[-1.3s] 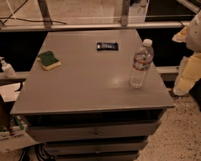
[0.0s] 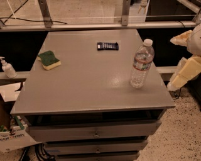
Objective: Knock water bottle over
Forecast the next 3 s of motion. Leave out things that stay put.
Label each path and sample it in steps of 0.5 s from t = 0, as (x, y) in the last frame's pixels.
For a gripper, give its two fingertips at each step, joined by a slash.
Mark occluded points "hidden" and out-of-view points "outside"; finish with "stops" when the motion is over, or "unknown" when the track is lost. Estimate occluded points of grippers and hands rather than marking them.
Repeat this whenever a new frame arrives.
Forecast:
clear plastic water bottle: (142, 65) (142, 65) (133, 67) (119, 70) (106, 73) (95, 68) (98, 65)
robot gripper: (171, 41)/(169, 88) (161, 47)/(158, 87) (149, 51)/(146, 89) (137, 55)/(134, 91) (125, 59)/(122, 94) (127, 56)/(125, 92) (141, 49)/(139, 86)

